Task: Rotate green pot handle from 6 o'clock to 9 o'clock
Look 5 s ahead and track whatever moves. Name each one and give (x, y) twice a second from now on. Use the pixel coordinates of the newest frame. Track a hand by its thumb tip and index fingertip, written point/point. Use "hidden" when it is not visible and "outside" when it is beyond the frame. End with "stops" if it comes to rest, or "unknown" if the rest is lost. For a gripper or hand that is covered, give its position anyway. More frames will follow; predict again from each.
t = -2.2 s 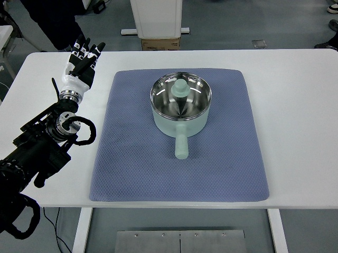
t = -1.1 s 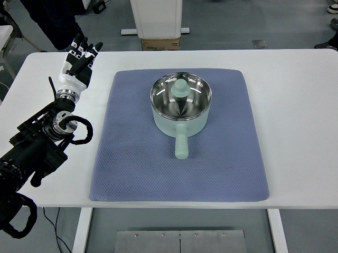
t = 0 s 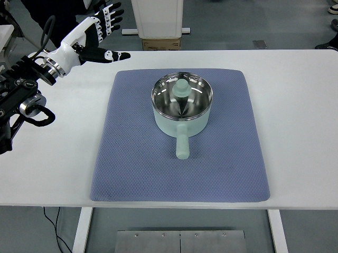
black and white robot hand: (129, 55)/(120, 26) (145, 79)/(162, 19) (158, 107)/(202, 65) (159, 125)/(213, 99) (156, 146)/(215, 133) (157, 160)/(215, 153) (153, 163)/(210, 158) (152, 169)/(207, 166) (150, 171)/(204, 168) (146, 167)/(200, 164) (140, 162)/(193, 161)

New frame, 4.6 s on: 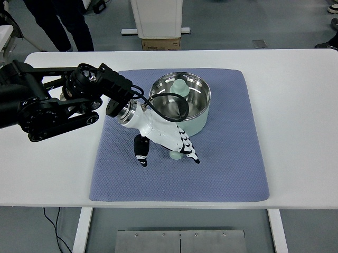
green pot with lid: (180, 108) (178, 108) (175, 107) (173, 106) (172, 106) (168, 105) (165, 104) (164, 103) stops
black and white robot hand: (145, 166)/(199, 163) (139, 161)/(191, 160) (130, 155)/(181, 154) (126, 154)/(177, 153) (121, 155)/(173, 153) (109, 151)/(160, 148) (98, 146)/(148, 142) (88, 142)/(138, 137) (82, 138)/(132, 132) (87, 143)/(136, 136) (86, 123)/(137, 108)

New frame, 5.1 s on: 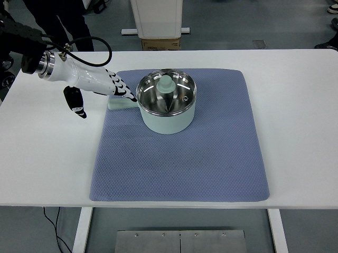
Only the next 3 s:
black and white robot hand: (85, 118)/(136, 101) (118, 91)/(157, 41) (109, 48)/(117, 16) (102, 27)/(93, 10) (101, 37)/(91, 29) (99, 46)/(89, 47) (102, 49)/(91, 50)

